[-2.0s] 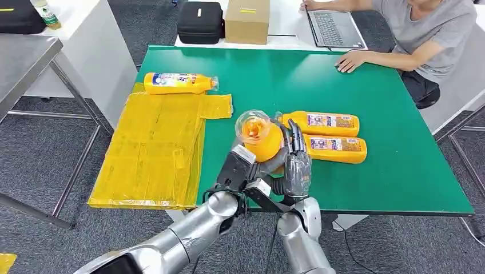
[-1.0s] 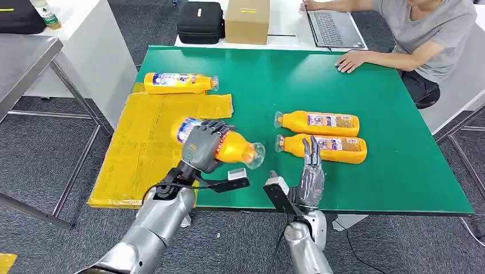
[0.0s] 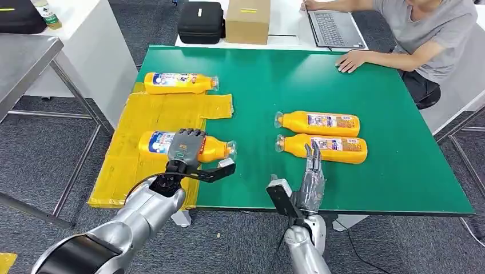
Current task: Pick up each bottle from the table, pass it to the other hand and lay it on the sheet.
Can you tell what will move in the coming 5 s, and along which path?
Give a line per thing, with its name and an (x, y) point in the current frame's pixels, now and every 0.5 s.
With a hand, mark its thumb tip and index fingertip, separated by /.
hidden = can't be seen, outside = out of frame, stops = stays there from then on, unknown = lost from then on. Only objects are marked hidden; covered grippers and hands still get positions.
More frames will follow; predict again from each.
orange detergent bottle: (186, 147) (175, 157) (176, 156) (178, 154) (177, 160) stops
left robot hand: (199, 162)/(204, 132) (192, 171)/(196, 145) (195, 170)/(197, 138) (198, 168)/(198, 131) (218, 167)/(230, 133) (235, 179)/(251, 141) (247, 177)/(255, 134) (255, 168)/(246, 117) (263, 159)/(238, 100) (264, 160)/(250, 107) (262, 160)/(244, 106)
right robot hand: (273, 176)/(307, 145) (268, 176)/(302, 145) (267, 177)/(299, 145) (266, 178)/(296, 145) (267, 177)/(297, 145) (263, 174)/(294, 141) (267, 171)/(301, 139) (276, 169)/(314, 138) (285, 167)/(327, 138) (325, 166)/(374, 142) (331, 166)/(374, 139)
human hand on the left: (310, 2)/(302, 8) (308, 2)/(300, 9) (309, 3)/(300, 9) (309, 3)/(301, 10) (308, 3)/(300, 9) (307, 2)/(299, 9) (307, 2)/(298, 8) (306, 2)/(298, 8) (306, 2)/(298, 8) (315, 2)/(307, 7) (343, 25)/(336, 25)
human hand on the right: (341, 59)/(336, 65) (339, 59)/(334, 66) (339, 59)/(335, 66) (340, 60)/(336, 66) (339, 59)/(334, 66) (338, 58)/(333, 65) (337, 58)/(333, 65) (337, 58)/(332, 64) (336, 58)/(332, 64) (340, 61)/(336, 66) (348, 86)/(347, 92)

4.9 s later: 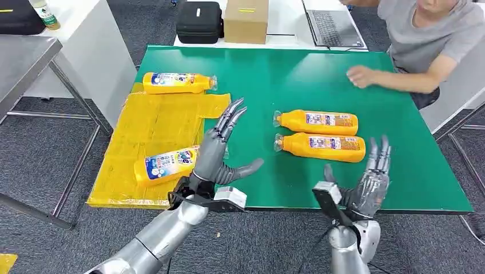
orange detergent bottle: (178, 163) (178, 163) (178, 163) (178, 161) (178, 142) (177, 100) stops
orange detergent bottle: (321, 147) (324, 153) (332, 178) stops
orange detergent bottle: (318, 123) (318, 123) (320, 138) (324, 135) stops
left robot hand: (262, 160)/(247, 107) (261, 159)/(232, 101) (267, 160)/(236, 102) (270, 157)/(235, 98) (259, 151)/(225, 92) (239, 145)/(214, 90) (236, 150)/(214, 92) (244, 152)/(217, 94) (254, 154)/(222, 96) (258, 159)/(230, 98) (248, 158)/(233, 99)
right robot hand: (328, 165)/(373, 139) (345, 172)/(380, 141) (349, 173)/(387, 143) (345, 176)/(384, 147) (334, 174)/(374, 143) (331, 170)/(379, 139) (321, 190)/(340, 153) (330, 199)/(339, 162) (343, 204)/(349, 168) (351, 204)/(356, 167) (353, 203)/(358, 167)
human hand on the left: (346, 2)/(341, 4) (333, 114)/(317, 111) (336, 129)/(313, 119) (288, 128)/(269, 120) (255, 131)/(244, 121) (319, 82)/(310, 76) (326, 19)/(317, 17) (326, 5)/(317, 5) (323, 4)/(315, 6) (318, 3)/(310, 7) (316, 3)/(308, 7)
human hand on the right: (351, 71)/(347, 75) (339, 143)/(346, 162) (356, 148)/(358, 159) (366, 123)/(365, 132) (364, 121)/(363, 129) (363, 120)/(362, 128) (359, 96)/(353, 102) (367, 76)/(362, 84) (374, 61)/(371, 71) (364, 61)/(359, 67) (356, 60)/(351, 66)

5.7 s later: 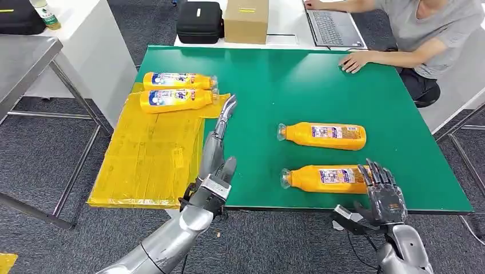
left robot hand: (233, 157)/(236, 99) (234, 154)/(238, 100) (235, 150)/(241, 100) (236, 149)/(242, 101) (238, 149)/(242, 102) (239, 149)/(242, 102) (238, 149)/(242, 102) (238, 148)/(241, 101) (238, 148)/(241, 102) stops
right robot hand: (355, 202)/(360, 166) (355, 200)/(362, 163) (355, 198)/(363, 160) (354, 196)/(363, 158) (352, 196)/(361, 157) (350, 195)/(359, 156) (348, 194)/(355, 156) (345, 193)/(352, 155) (340, 194)/(342, 157) (337, 194)/(337, 158) (336, 192)/(338, 156)
human hand on the left: (313, 2)/(305, 8) (312, 4)/(304, 10) (312, 7)/(303, 12) (310, 8)/(302, 13) (308, 8)/(300, 13) (306, 8)/(298, 14) stops

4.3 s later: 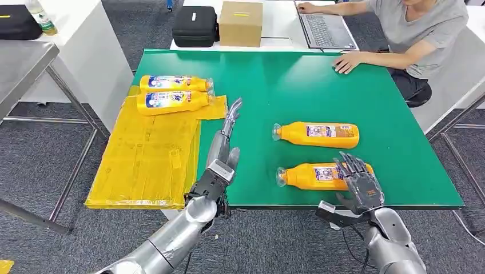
orange detergent bottle: (327, 176) (327, 176) (325, 175) (325, 174) (333, 163) (341, 144) (309, 145) (296, 141) (283, 136) (268, 138) (256, 140)
left robot hand: (237, 148)/(242, 102) (238, 148)/(242, 103) (241, 148)/(249, 104) (246, 146)/(255, 101) (245, 140)/(247, 96) (237, 132)/(224, 93) (253, 143)/(224, 105) (276, 162)/(247, 117) (276, 160)/(248, 122) (280, 160)/(249, 127) (280, 158)/(251, 122)
right robot hand: (337, 195)/(335, 159) (336, 193)/(339, 157) (335, 191)/(336, 155) (334, 187)/(334, 158) (337, 180)/(344, 156) (337, 169)/(360, 147) (310, 168)/(331, 142) (297, 164)/(317, 134) (285, 160)/(306, 128) (276, 165)/(291, 129) (264, 165)/(277, 127)

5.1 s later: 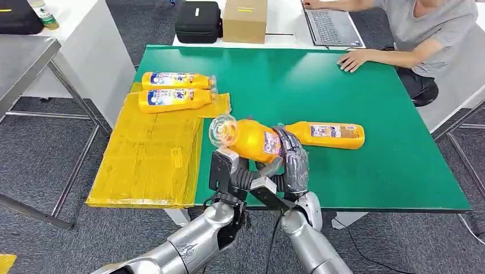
orange detergent bottle: (253, 140) (245, 140) (242, 136) (237, 133) (230, 130) (202, 134) (184, 143) (184, 155) (186, 156) stops
left robot hand: (280, 158)/(251, 121) (273, 151)/(245, 119) (269, 146)/(244, 118) (260, 144)/(233, 117) (244, 144)/(214, 118) (209, 150)/(198, 119) (189, 159)/(190, 128) (191, 168)/(194, 138) (196, 169)/(202, 137) (206, 171)/(216, 142) (217, 174)/(231, 147)
right robot hand: (261, 165)/(274, 127) (256, 164)/(269, 127) (254, 168)/(269, 126) (255, 174)/(278, 132) (258, 179)/(289, 144) (261, 181)/(293, 146) (264, 181)/(297, 148) (266, 181)/(299, 147) stops

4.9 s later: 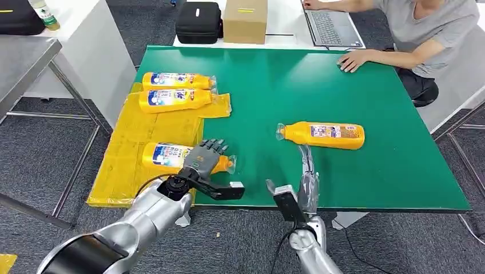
orange detergent bottle: (187, 158) (187, 158) (187, 158) (187, 158) (187, 158) (187, 158) (174, 149) (174, 125) (174, 120) stops
orange detergent bottle: (322, 135) (322, 135) (322, 135) (322, 135) (322, 135) (322, 135) (322, 135) (322, 135) (326, 153) (330, 176) (332, 177)
left robot hand: (214, 173)/(227, 147) (226, 179)/(246, 146) (252, 175)/(264, 134) (263, 176)/(257, 126) (256, 166)/(237, 115) (249, 156)/(221, 107) (249, 163)/(223, 120) (247, 166)/(219, 121) (246, 167)/(217, 122) (244, 168)/(215, 123) (247, 175)/(222, 135)
right robot hand: (268, 180)/(300, 146) (271, 183)/(302, 149) (279, 178)/(316, 149) (298, 170)/(343, 150) (305, 182)/(356, 157) (302, 198)/(355, 172) (309, 201)/(360, 179) (321, 199)/(374, 178) (319, 197)/(375, 176) (314, 195)/(372, 173) (318, 198)/(340, 167)
human hand on the left: (311, 2)/(303, 8) (311, 2)/(303, 8) (311, 2)/(303, 8) (311, 2)/(303, 8) (361, 32)/(355, 34) (263, 135)/(249, 137) (230, 148)/(217, 143) (314, 121)/(298, 126) (346, 93)/(334, 99) (366, 64)/(359, 70) outside
human hand on the right: (342, 58)/(337, 64) (342, 58)/(337, 64) (342, 58)/(337, 64) (341, 58)/(336, 64) (331, 70)/(326, 77) (337, 106)/(330, 115) stops

